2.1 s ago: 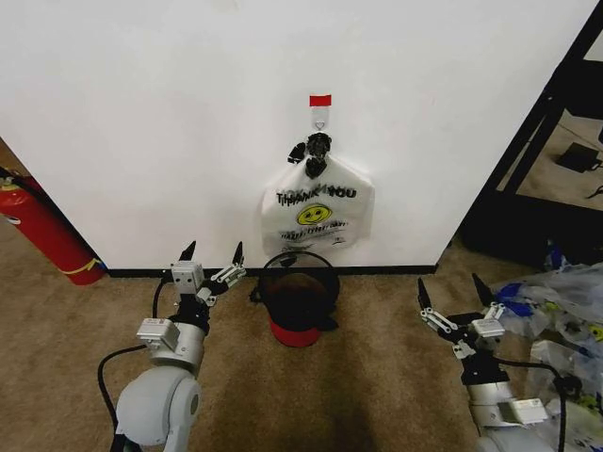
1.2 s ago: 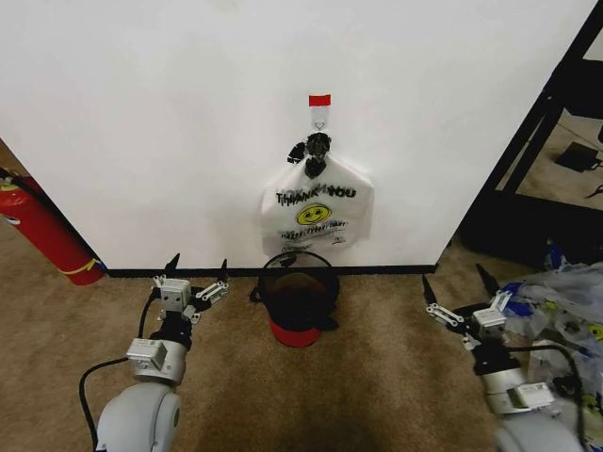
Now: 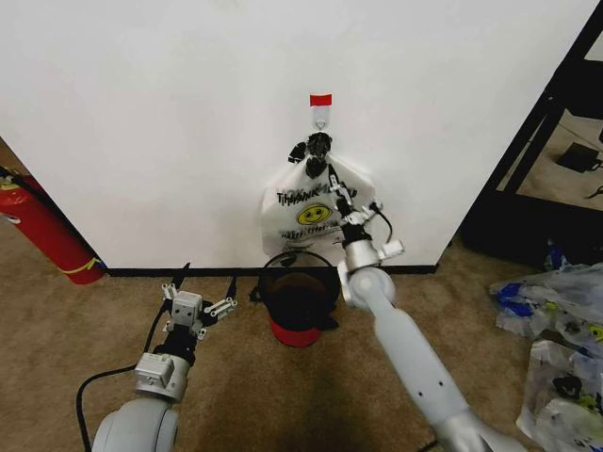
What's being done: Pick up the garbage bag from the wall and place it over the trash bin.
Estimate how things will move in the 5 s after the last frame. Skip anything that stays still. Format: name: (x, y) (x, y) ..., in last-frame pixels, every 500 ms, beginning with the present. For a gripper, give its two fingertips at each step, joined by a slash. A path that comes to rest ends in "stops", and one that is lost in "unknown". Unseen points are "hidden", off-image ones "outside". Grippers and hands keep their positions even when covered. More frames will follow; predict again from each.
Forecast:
translucent plastic bag with blue handles: (317, 203) (317, 203) (317, 203) (317, 203) (317, 203) (317, 203) (317, 203) (317, 203) (319, 202) (332, 207) (335, 223)
robot's left gripper: (189, 265)/(233, 275) (191, 264)/(234, 274) (195, 266)/(238, 277) (198, 266)/(240, 278) (201, 267)/(242, 279) (202, 267)/(244, 280) (204, 268)/(245, 281) (205, 268)/(246, 280) (206, 265)/(248, 278) (207, 262)/(249, 276) (207, 259)/(250, 274)
robot's right gripper: (342, 181)/(332, 167) (328, 173)/(317, 161) (323, 168)/(316, 160) (323, 175)/(315, 168) (327, 170)/(319, 164) (321, 171)/(318, 168) (319, 170)/(316, 167) (322, 172)/(321, 172) (331, 220)/(331, 220) (347, 261)/(346, 261) (357, 311)/(357, 311)

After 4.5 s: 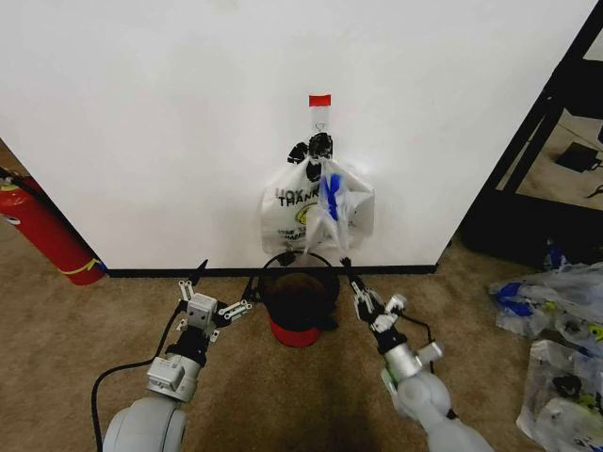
translucent plastic bag with blue handles: (332, 207) (335, 223) (339, 239) (343, 222) (352, 215) (345, 213) (343, 213) (343, 213) (343, 213) (341, 212) (334, 210)
robot's left gripper: (207, 262)/(249, 276) (207, 259)/(250, 274) (210, 255)/(252, 271) (238, 251)/(278, 267) (315, 226)/(355, 242) (353, 203)/(385, 225) (339, 215)/(364, 233) (335, 223)/(343, 229) (338, 225)/(338, 225) (338, 218)/(338, 218) (321, 217)/(321, 217)
robot's right gripper: (347, 261)/(346, 261) (357, 311)/(357, 311) (361, 322)/(361, 322) (369, 284)/(369, 284) (375, 264)/(375, 264) (374, 277)/(374, 277) (375, 274)/(375, 275) (372, 274)/(372, 274) (382, 273)/(381, 273) (387, 284)/(387, 284) (413, 256)/(403, 262)

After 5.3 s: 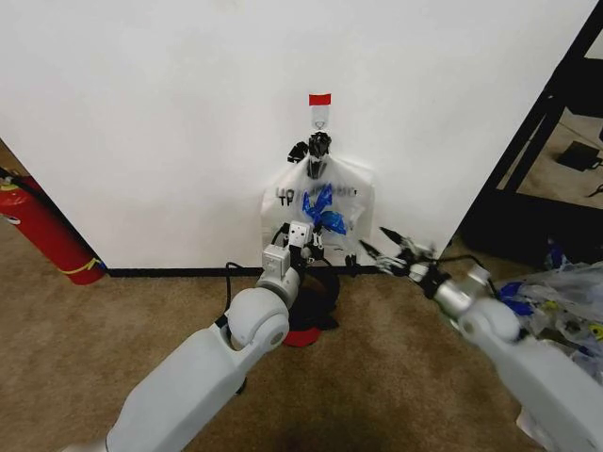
translucent plastic bag with blue handles: (330, 209) (325, 209) (322, 209) (322, 212) (324, 215) (324, 242) (317, 259) (305, 236) (315, 260) (312, 264) (302, 272)
robot's left gripper: (319, 222)/(319, 223) (319, 221)/(319, 221) (324, 221)/(324, 221) (316, 223)/(316, 223) (291, 229)/(291, 229) (272, 262)/(272, 262) (260, 250)/(261, 250) (239, 231)/(239, 231) (255, 239)/(255, 239) (266, 258)/(267, 258) (257, 262)/(257, 262)
robot's right gripper: (381, 229)/(364, 241) (343, 208)/(324, 229) (335, 212)/(324, 227) (335, 219)/(332, 222) (370, 225)/(370, 225) (385, 291)/(385, 291) (376, 279)/(376, 279) (375, 251)/(374, 251) (382, 248)/(382, 248) (369, 261)/(369, 261) (347, 268)/(347, 268)

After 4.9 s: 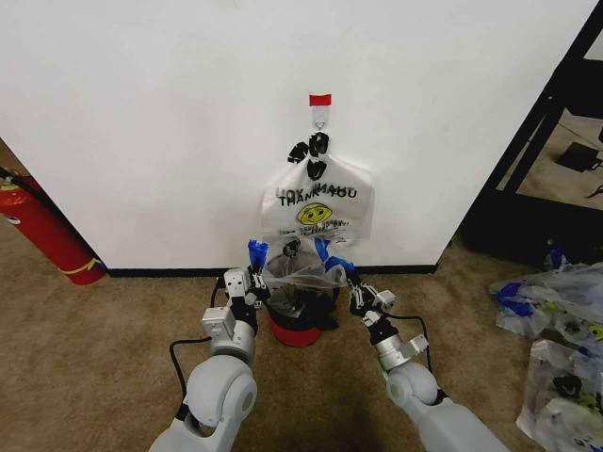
translucent plastic bag with blue handles: (302, 271) (301, 277) (299, 285) (302, 288) (301, 288) (299, 288) (300, 290) stops
robot's left gripper: (258, 261)/(258, 261) (262, 273)/(262, 273) (253, 285)/(253, 285) (252, 302)/(252, 302) (247, 302)/(248, 302) (248, 303)/(248, 303) (236, 310)/(251, 313) (220, 301)/(255, 311) (240, 246)/(272, 260) (246, 240)/(273, 253) (257, 239)/(282, 252)
robot's right gripper: (347, 269)/(347, 269) (338, 281)/(338, 281) (353, 296)/(353, 296) (361, 311)/(361, 311) (350, 301)/(350, 301) (344, 300)/(344, 300) (365, 322)/(351, 323) (391, 326)/(360, 333) (405, 278)/(367, 288) (405, 277)/(365, 287) (397, 282)/(357, 293)

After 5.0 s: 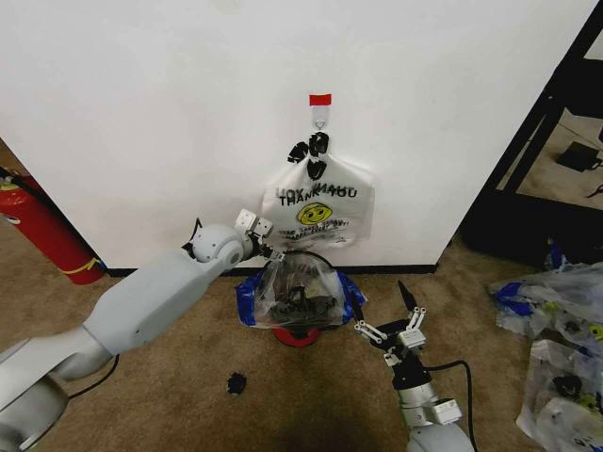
translucent plastic bag with blue handles: (300, 293) (300, 294) (300, 294) (312, 276) (300, 297) (303, 307) (307, 319) (307, 327) stops
black mesh trash bin with red base: (298, 298) (298, 298) (298, 298) (303, 290) (290, 308) (294, 318) (301, 326) stops
robot's left gripper: (257, 239)/(282, 252) (268, 245)/(290, 259) (281, 254)/(291, 260) (274, 261)/(276, 262) (249, 286)/(250, 286) (260, 298)/(262, 297) (264, 311)/(270, 310) (245, 303)/(270, 300) (246, 305)/(281, 303) stops
robot's right gripper: (397, 282)/(357, 293) (400, 287)/(359, 296) (400, 290)/(360, 299) (398, 290)/(358, 298) (395, 293)/(357, 297) (394, 299)/(358, 298) (392, 300)/(357, 302) (371, 311)/(340, 319) (354, 319)/(327, 317) (349, 318)/(330, 317) (341, 324)/(331, 324)

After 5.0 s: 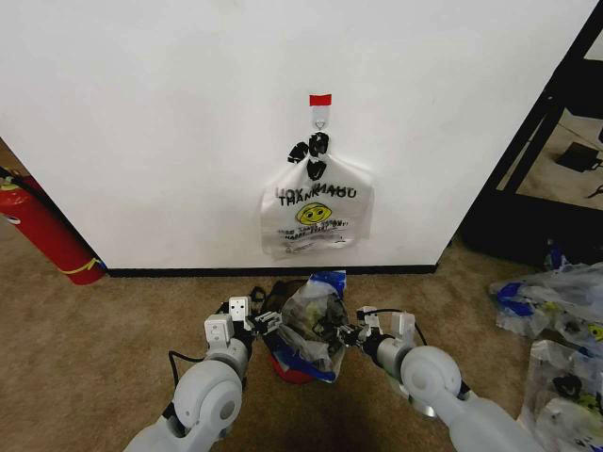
translucent plastic bag with blue handles: (310, 326) (322, 322) (314, 318) (315, 319) (316, 317) (304, 315) (297, 313) (298, 308) (304, 301) (308, 294) (306, 292)
black mesh trash bin with red base: (301, 330) (305, 327) (296, 322) (298, 322) (298, 320) (300, 319) (298, 314) (302, 307) (309, 299) (315, 291) (313, 290)
robot's left gripper: (242, 308)/(277, 305) (254, 287)/(292, 293) (282, 301)/(314, 315) (278, 295)/(295, 301) (286, 295)/(286, 295) (261, 288)/(261, 288) (233, 290)/(233, 290) (236, 285)/(243, 288) (214, 288)/(241, 300) (251, 345)/(287, 340) (278, 340)/(304, 331)
robot's right gripper: (341, 324)/(331, 324) (341, 309)/(340, 309) (336, 302)/(336, 302) (336, 301)/(335, 301) (336, 298)/(336, 298) (344, 297)/(343, 297) (340, 294)/(339, 294) (345, 286)/(345, 286) (356, 287)/(356, 287) (359, 281)/(359, 281) (358, 280)/(357, 280)

